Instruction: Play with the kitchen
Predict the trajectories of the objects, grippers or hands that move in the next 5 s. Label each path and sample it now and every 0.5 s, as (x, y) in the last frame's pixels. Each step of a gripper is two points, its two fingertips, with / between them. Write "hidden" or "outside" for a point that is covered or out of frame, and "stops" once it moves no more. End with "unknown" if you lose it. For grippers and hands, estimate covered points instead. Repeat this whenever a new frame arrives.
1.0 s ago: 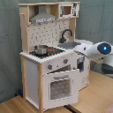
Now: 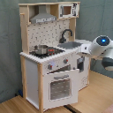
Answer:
white robot gripper: (81, 57)/(90, 59) (81, 59)/(92, 60) (80, 61)/(91, 60) (79, 61)/(89, 59) (76, 61)/(87, 59) (73, 61)/(84, 60) (71, 63)/(80, 62) (71, 64)/(78, 63) (71, 65)/(76, 64) (71, 67)/(74, 66) (70, 70)/(73, 70)

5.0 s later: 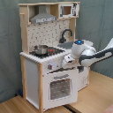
white oven door with window: (61, 89) (61, 90) (62, 91) (63, 92) (63, 92) (63, 94) (63, 95) (63, 97) (63, 98) stops
white robot gripper: (70, 70)/(73, 70) (69, 74)/(72, 74) (69, 78)/(72, 77) (69, 79)/(72, 79) (69, 79)/(72, 79) (70, 80)/(72, 80) (71, 82)/(74, 83) (72, 83)/(75, 84) (73, 82)/(75, 83) (73, 80)/(76, 82) (74, 79)/(77, 81)

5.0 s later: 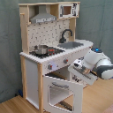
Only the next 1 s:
white robot gripper: (74, 79)/(77, 81) (73, 78)/(80, 82) (73, 78)/(83, 84)

